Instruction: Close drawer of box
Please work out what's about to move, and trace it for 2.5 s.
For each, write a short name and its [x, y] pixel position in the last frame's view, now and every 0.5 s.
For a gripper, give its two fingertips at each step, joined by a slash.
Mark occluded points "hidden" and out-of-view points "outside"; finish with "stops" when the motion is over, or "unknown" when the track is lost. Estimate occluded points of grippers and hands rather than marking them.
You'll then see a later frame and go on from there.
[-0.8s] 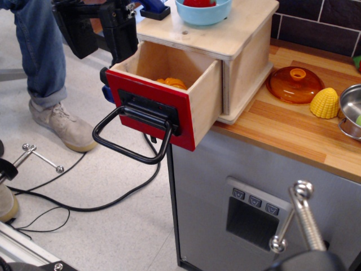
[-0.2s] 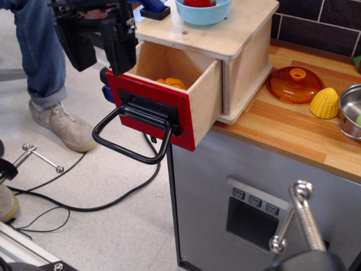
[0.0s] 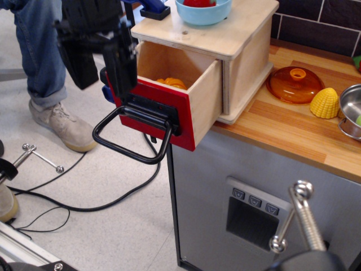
wooden drawer with red front: [164, 96] [164, 96] [164, 96] [171, 93] [179, 89] [185, 82]
black robot gripper: [89, 86]/[124, 93] [102, 104]/[136, 113] [118, 116]/[155, 127] [134, 113]/[174, 124] [141, 90]/[179, 100] [141, 69]/[176, 80]

